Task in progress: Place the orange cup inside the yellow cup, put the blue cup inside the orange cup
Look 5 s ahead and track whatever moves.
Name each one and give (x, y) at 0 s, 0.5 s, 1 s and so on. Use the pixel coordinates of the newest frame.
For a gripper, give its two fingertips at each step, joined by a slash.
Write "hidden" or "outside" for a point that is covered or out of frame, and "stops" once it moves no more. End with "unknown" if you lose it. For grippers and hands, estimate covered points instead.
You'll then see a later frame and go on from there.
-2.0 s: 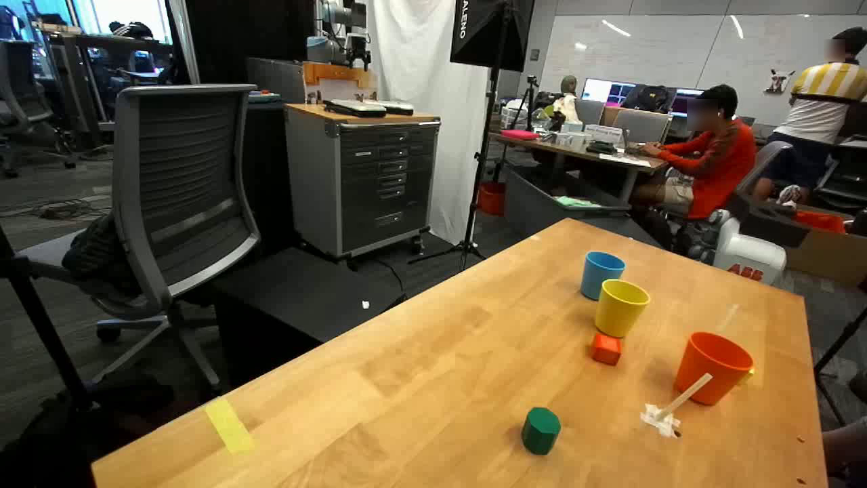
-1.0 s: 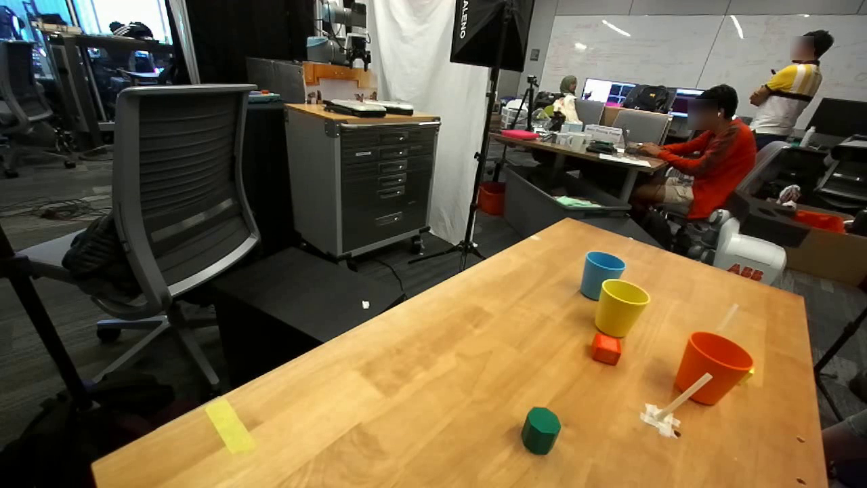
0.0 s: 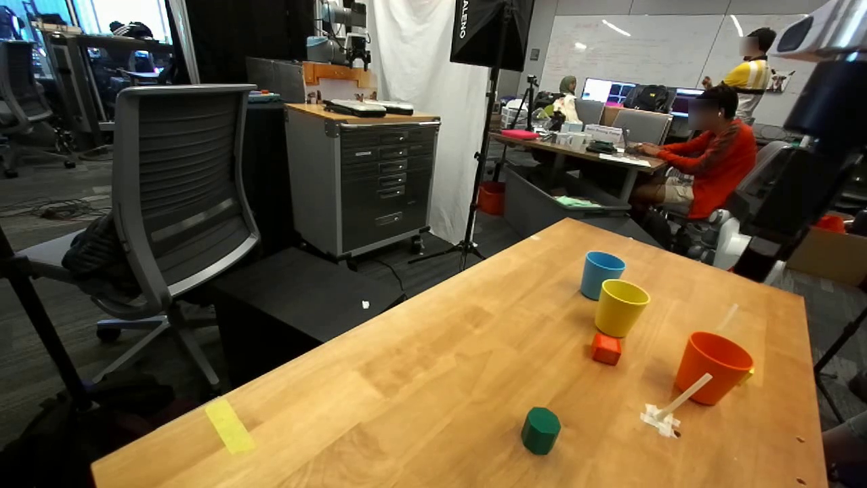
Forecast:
orange cup: (713, 367) (713, 367) (713, 367) (713, 367) (713, 367) (712, 367) (706, 366) (700, 361) (710, 334) (711, 291) (685, 268)
gripper: (772, 256)/(749, 276) (720, 279)/(679, 291) (713, 300)/(666, 308) (724, 319)/(675, 326) (724, 341)/(675, 349) (706, 353)/(666, 360) (687, 364)/(676, 366) (682, 360)/(679, 361) (698, 332)/(695, 333) (699, 276)/(696, 276) (675, 237)/(672, 237)

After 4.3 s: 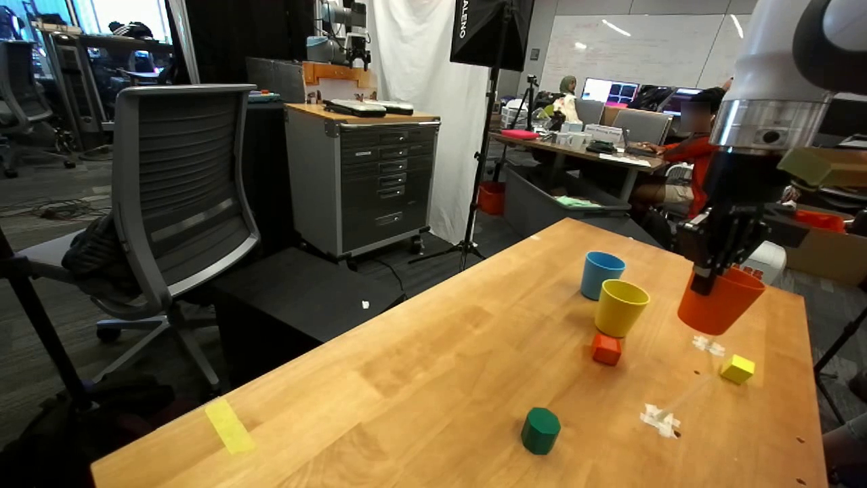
orange cup: (719, 298) (693, 275) (668, 252) (648, 242) (640, 257) (632, 271) (634, 281) (644, 287) (633, 289) (627, 296) (624, 297)
gripper: (704, 293)/(701, 294) (683, 247)/(680, 247) (657, 227)/(654, 227) (628, 232)/(625, 232) (615, 248)/(612, 248) (614, 267)/(611, 266) (618, 277)/(615, 277) (633, 284)/(630, 284) (620, 281)/(618, 281) (614, 290)/(611, 290) (626, 292)/(606, 290)

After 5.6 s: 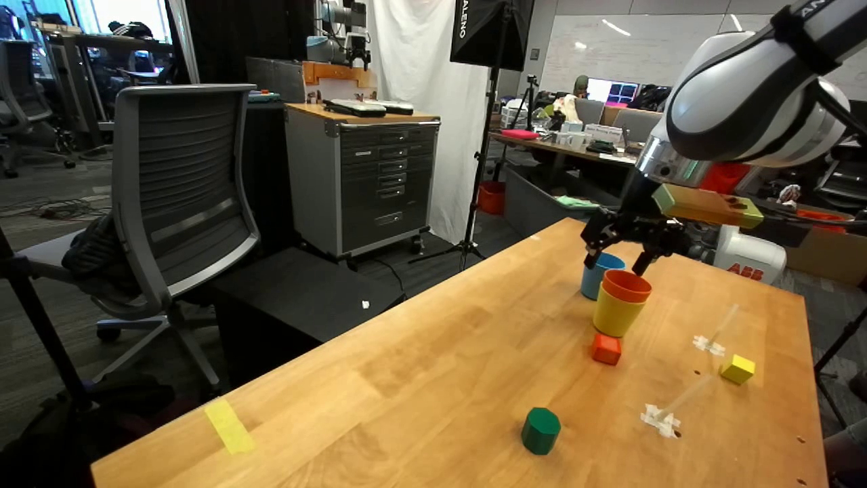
blue cup: (601, 275) (601, 275) (601, 275) (601, 275) (601, 275) (601, 275) (601, 275) (599, 276) (597, 276) (605, 263) (618, 246)
gripper: (635, 273)/(590, 268) (638, 247)/(593, 238) (642, 235)/(598, 221) (637, 236)/(593, 222) (625, 238)/(582, 225) (613, 246)/(570, 235) (609, 259)/(567, 249) (596, 266)/(572, 260) (586, 263)/(583, 262) (586, 261)/(584, 260) (587, 249)/(585, 249)

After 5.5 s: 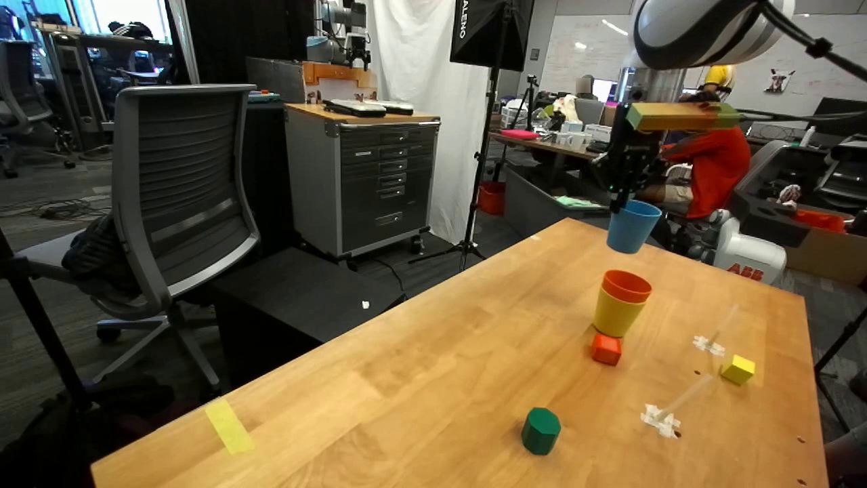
blue cup: (631, 226) (653, 216) (665, 238) (657, 251) (646, 259) (639, 267) (635, 275) (631, 283) stops
gripper: (619, 211)/(617, 211) (640, 197)/(638, 198) (651, 221)/(649, 221) (642, 233)/(639, 233) (634, 244)/(632, 244) (629, 253)/(627, 253) (627, 263)/(625, 263) (629, 270)/(621, 271) (640, 262)/(609, 268) (651, 266)/(620, 281) unknown

